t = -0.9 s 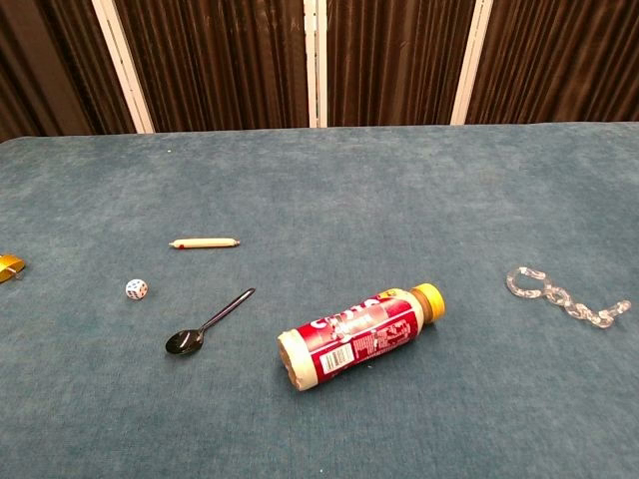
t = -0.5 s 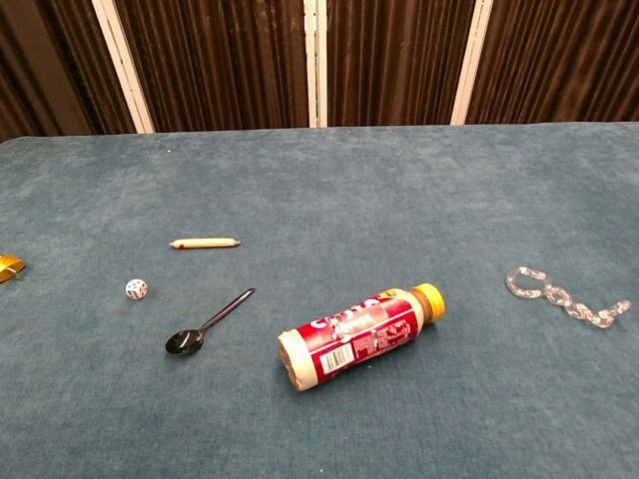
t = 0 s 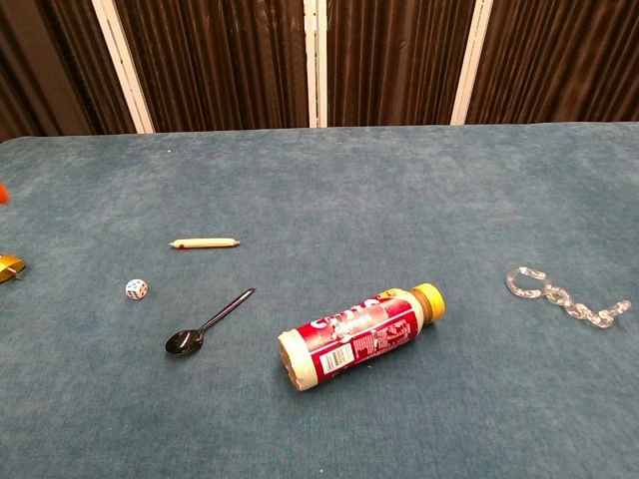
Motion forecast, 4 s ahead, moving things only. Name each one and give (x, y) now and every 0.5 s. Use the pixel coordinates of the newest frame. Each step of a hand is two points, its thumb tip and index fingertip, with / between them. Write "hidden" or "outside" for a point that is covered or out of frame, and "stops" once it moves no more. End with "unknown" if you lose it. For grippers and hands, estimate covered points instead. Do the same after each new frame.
white die: (137, 289) (137, 289) (137, 289) (137, 289) (137, 289) (136, 269) (181, 258) (161, 276) (138, 290)
robot hand with orange fingertips: outside (87, 277)/(107, 234) (113, 292)/(128, 258) (128, 300)/(139, 273) (134, 298)/(144, 279) (133, 276)/(145, 260) (153, 195)/(174, 154) outside outside

